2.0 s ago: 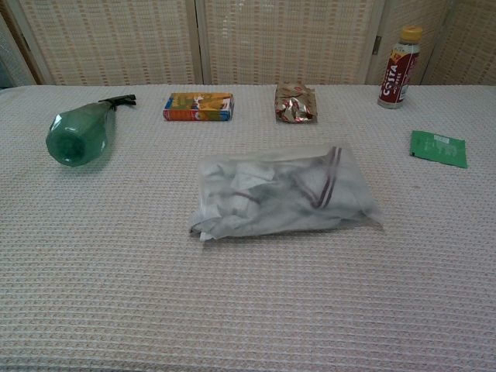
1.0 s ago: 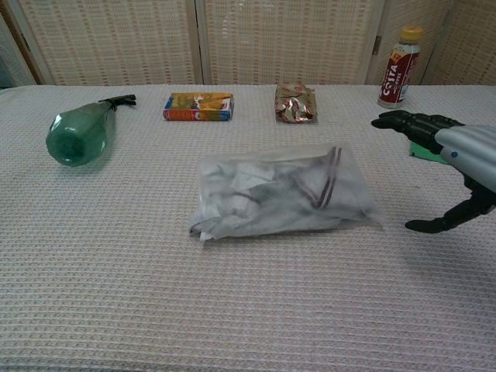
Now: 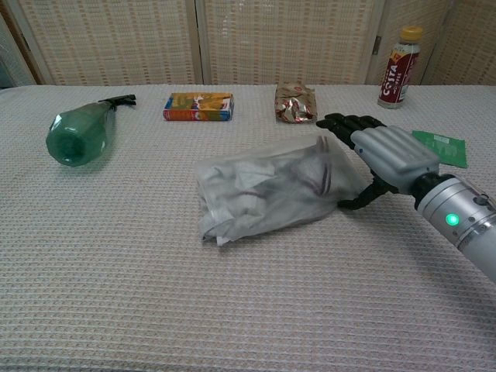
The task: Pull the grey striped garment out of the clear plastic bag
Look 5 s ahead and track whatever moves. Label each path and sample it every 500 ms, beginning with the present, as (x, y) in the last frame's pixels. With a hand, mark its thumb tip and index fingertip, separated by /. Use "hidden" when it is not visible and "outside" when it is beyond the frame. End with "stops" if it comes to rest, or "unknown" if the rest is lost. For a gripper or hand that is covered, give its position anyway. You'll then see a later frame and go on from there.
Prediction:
left robot hand: outside outside outside (43, 273)/(73, 207) (108, 270)/(120, 231) (161, 261)/(163, 237) (188, 254)/(191, 229) (208, 252)/(212, 222) (216, 240)/(215, 214) (208, 235)/(206, 208) (212, 234)/(209, 213)
right robot hand: (339, 204)/(318, 123) (360, 188)/(341, 105) (393, 163)/(381, 119) (446, 134)/(436, 74) outside outside outside outside outside outside outside

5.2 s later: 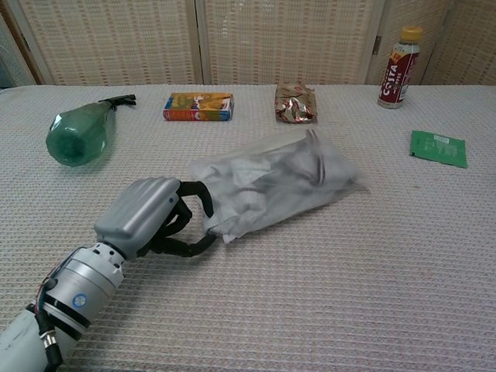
grey striped garment: (270, 187) (270, 187) (270, 186) (268, 185) (265, 184) (263, 184) (262, 183) (261, 183) (254, 175) (209, 179) (153, 194)
clear plastic bag: (273, 183) (273, 183) (272, 183) (270, 181) (267, 180) (266, 180) (264, 179) (263, 179) (281, 170) (325, 165) (370, 168)
left robot hand: (214, 234)/(210, 215) (212, 229)/(209, 217) (208, 224)/(206, 217) (200, 217)/(198, 210) (189, 209)/(187, 201) (186, 207)/(185, 199) (184, 204)/(184, 196) (181, 201)/(180, 193) (159, 188)/(158, 179) (99, 171)/(98, 161) (36, 158)/(36, 139)
right robot hand: outside outside outside (426, 185)/(410, 129) (383, 196)/(379, 169) (369, 199)/(373, 180) (353, 198)/(359, 181) (345, 192)/(351, 182) (369, 174)/(375, 169) (416, 159)/(423, 153) (464, 153)/(471, 132)

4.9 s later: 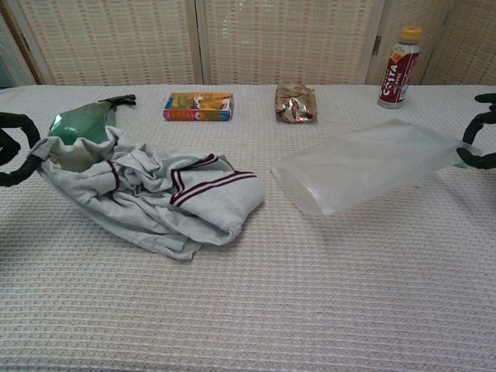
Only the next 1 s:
grey striped garment: (156, 192) (142, 203) (142, 203)
clear plastic bag: (368, 165) (375, 179) (375, 179)
left robot hand: (37, 157)/(36, 147) (33, 161)/(35, 107) outside
right robot hand: (459, 150)/(466, 144) (484, 165)/(494, 84) outside

